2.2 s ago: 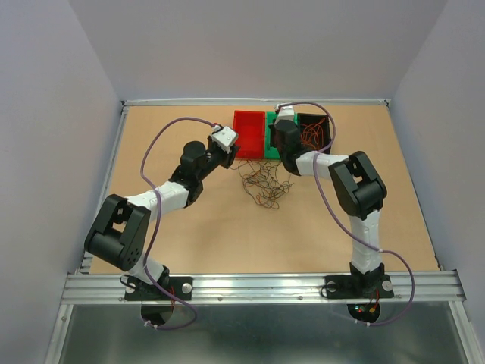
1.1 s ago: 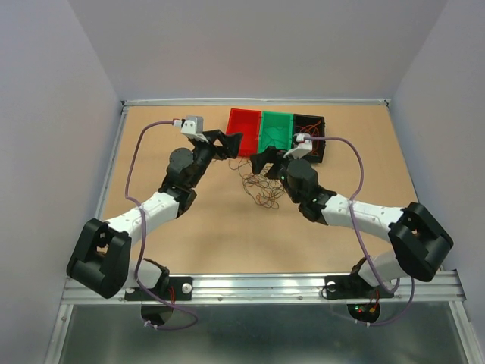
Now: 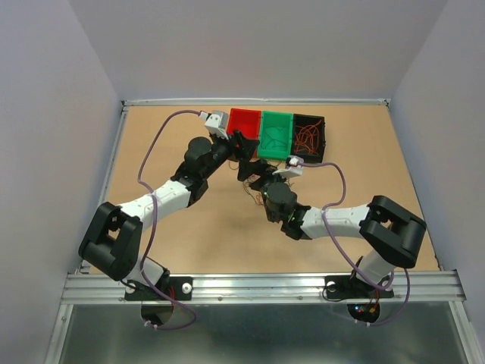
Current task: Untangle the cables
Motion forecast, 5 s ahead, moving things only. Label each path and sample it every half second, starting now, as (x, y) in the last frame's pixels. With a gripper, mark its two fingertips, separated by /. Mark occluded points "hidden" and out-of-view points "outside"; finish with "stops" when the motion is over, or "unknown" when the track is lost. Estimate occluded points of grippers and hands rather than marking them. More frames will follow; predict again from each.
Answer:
thin dark brown cable: (265, 174) (265, 174) (265, 174) (265, 174) (265, 174) (265, 174) (265, 174) (265, 174) (265, 174) (268, 171) (270, 162)
robot's left gripper: (243, 137)/(259, 141) (258, 120)/(273, 125) (256, 115)/(277, 122) (215, 115)/(239, 131) (228, 136)/(245, 156) (233, 143)/(246, 165) (233, 144)/(246, 167) (234, 147)/(246, 169) (234, 148)/(246, 171) (241, 153)/(252, 176) (216, 135)/(233, 154)
robot's right gripper: (242, 158)/(263, 165) (254, 144)/(273, 153) (269, 141)/(288, 153) (319, 116)/(358, 111) (290, 160)/(312, 141) (296, 188)/(306, 170) (291, 192)/(298, 171) (286, 189)/(291, 173) (285, 187)/(285, 186) (290, 169)/(290, 169) (288, 127)/(288, 127)

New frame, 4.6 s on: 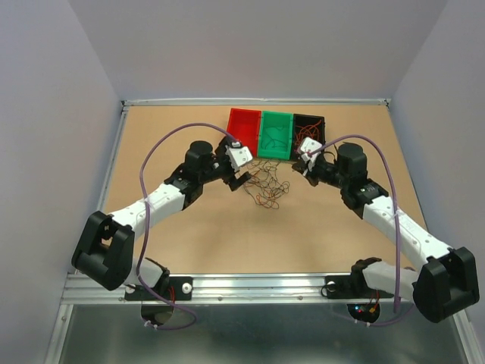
thin dark brown cable: (269, 171) (270, 160) (273, 151) (277, 147) (280, 145) (285, 142) (293, 139) (299, 137) (298, 135) (290, 137) (280, 141)
robot's left gripper: (239, 151)/(251, 174) (214, 133)/(232, 153) (225, 124)/(244, 141) (234, 130)/(253, 148) (253, 141)/(269, 157) (266, 148)/(278, 165) (267, 155)/(278, 172) (264, 151)/(275, 167) (271, 161)/(272, 161) (270, 149)/(270, 150) (269, 152)/(269, 153)
robot's right gripper: (291, 166)/(291, 166) (288, 123)/(288, 123) (298, 101)/(298, 101) (302, 115)/(302, 115) (305, 117)/(305, 117) (314, 115)/(314, 115) (324, 113)/(324, 113) (332, 114)/(332, 114) (334, 113)/(334, 113) (304, 126)/(304, 126) (281, 138)/(282, 138)

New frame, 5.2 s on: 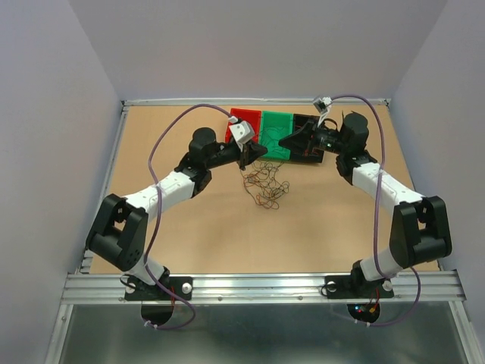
red, green and black joined bins: (276, 135) (276, 135) (276, 135) (276, 135) (276, 135) (277, 135) (279, 135) (283, 142) (286, 147) stops
thin dark brown cable: (275, 143) (273, 142) (273, 141) (273, 139) (275, 136) (276, 138) (277, 140) (282, 145) (286, 150) stops
robot's left gripper: (268, 150)/(268, 150) (273, 154)/(273, 154) (274, 154)/(274, 154) (271, 151)/(274, 155) (226, 127)/(244, 142) (231, 132)/(248, 146) (230, 132)/(247, 146) (228, 129)/(245, 142) (232, 130)/(249, 145) (250, 150)/(262, 169) (257, 162)/(266, 180)
robot's right gripper: (277, 143)/(278, 142) (273, 145)/(274, 143) (270, 144)/(271, 142) (267, 141)/(267, 141) (278, 117)/(278, 117) (275, 130)/(275, 130) (275, 135)/(275, 135) (283, 154)/(283, 154) (288, 152)/(288, 152) (280, 145)/(291, 136) (284, 142)/(297, 133)

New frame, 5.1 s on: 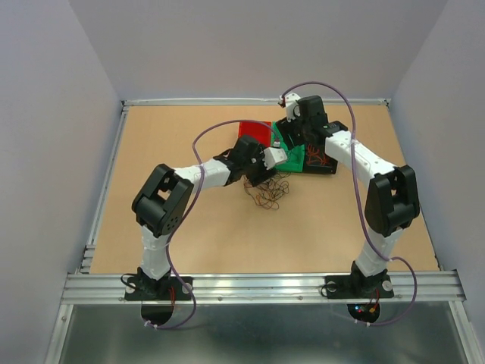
long thin black cable: (268, 188) (266, 192) (253, 187) (251, 183) (252, 184) (257, 176) (266, 169) (277, 156) (302, 133) (344, 117) (378, 100)
thin black cable: (266, 187) (265, 191) (251, 187) (249, 183) (250, 186) (255, 185) (261, 181) (269, 169) (277, 142) (264, 134) (210, 118)
thin orange cable: (263, 190) (262, 192) (250, 185) (248, 181) (249, 183) (254, 184) (260, 181) (265, 169) (268, 144) (242, 134) (164, 102)
thin brown cable: (263, 185) (263, 190) (250, 187) (249, 184) (249, 187) (254, 187) (260, 183) (267, 171) (275, 143) (259, 137) (196, 124)
robot's left gripper: (260, 165)/(266, 179) (269, 178)/(269, 178) (261, 163)/(261, 163) (263, 159)/(263, 159) (264, 162)/(264, 163) (234, 134)/(248, 157) (243, 144)/(256, 164) (258, 142)/(271, 161) (250, 144)/(260, 154) (234, 139)/(234, 139) (156, 115)/(156, 115)
robot's right gripper: (284, 141)/(297, 133) (283, 145)/(296, 136) (271, 160)/(282, 144) (267, 174)/(272, 154) (263, 169)/(263, 169) (269, 160)/(269, 160) (279, 145)/(279, 145) (279, 145)/(279, 145) (326, 122)/(326, 122) (369, 110)/(369, 110) (399, 110)/(399, 110)

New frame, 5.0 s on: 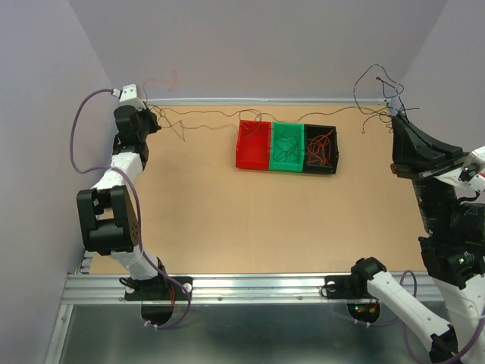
long thin black cable: (378, 100) (361, 101) (293, 111) (258, 143) (254, 151) stops
thin black cable: (210, 118) (172, 134) (187, 132) (197, 135) (200, 135) (209, 138) (233, 154) (244, 164) (245, 168) (250, 164) (260, 151)
thin orange cable: (164, 102) (160, 119) (176, 117) (188, 120) (192, 121) (204, 127) (232, 143) (245, 155) (247, 162) (245, 176) (249, 182)
thin brown cable: (196, 124) (168, 165) (160, 163) (157, 161) (156, 160) (152, 156) (149, 151) stops
robot's left gripper: (156, 115)/(156, 115) (153, 117)/(153, 117) (174, 110)/(174, 110) (185, 113)/(185, 113) (189, 114)/(189, 114) (202, 117)/(202, 117) (233, 134)/(233, 134) (249, 151)/(249, 151) (250, 152)/(250, 152) (226, 131)/(242, 146) (230, 139)/(244, 157)
robot's right gripper: (399, 110)/(399, 110) (404, 111)/(404, 111) (286, 110)/(286, 110) (259, 138)/(259, 138) (250, 158)/(251, 157) (247, 149)/(261, 133) (246, 162)/(255, 145) (247, 158)/(252, 146) (248, 155)/(249, 152) (254, 148)/(254, 148) (266, 135)/(266, 135)

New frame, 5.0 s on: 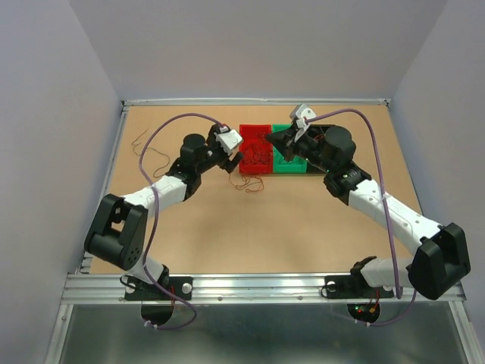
thin black cable: (259, 152) (263, 149) (263, 149) (272, 135) (280, 105) (261, 99) (259, 127) (261, 151) stops
thin orange cable: (249, 182) (249, 184) (251, 182) (249, 171) (232, 150) (209, 136) (198, 136) (217, 144) (239, 139) (250, 125) (252, 118)
robot's left gripper: (229, 137)/(244, 155) (231, 148)/(241, 166) (235, 161)/(241, 173) (235, 163)/(235, 163) (221, 143)/(221, 143) (180, 121)/(180, 121) (184, 118)/(184, 118) (217, 127)/(217, 127) (240, 114)/(240, 114) (245, 104)/(245, 104) (226, 93)/(226, 93)
robot's right gripper: (265, 135)/(265, 135) (273, 133)/(273, 133) (272, 133)/(272, 133) (282, 126)/(282, 126) (287, 81)/(287, 81) (269, 80)/(269, 80) (262, 114)/(262, 114) (256, 151)/(256, 151) (256, 142)/(272, 130) (261, 156)/(273, 143) (256, 160)/(266, 144)

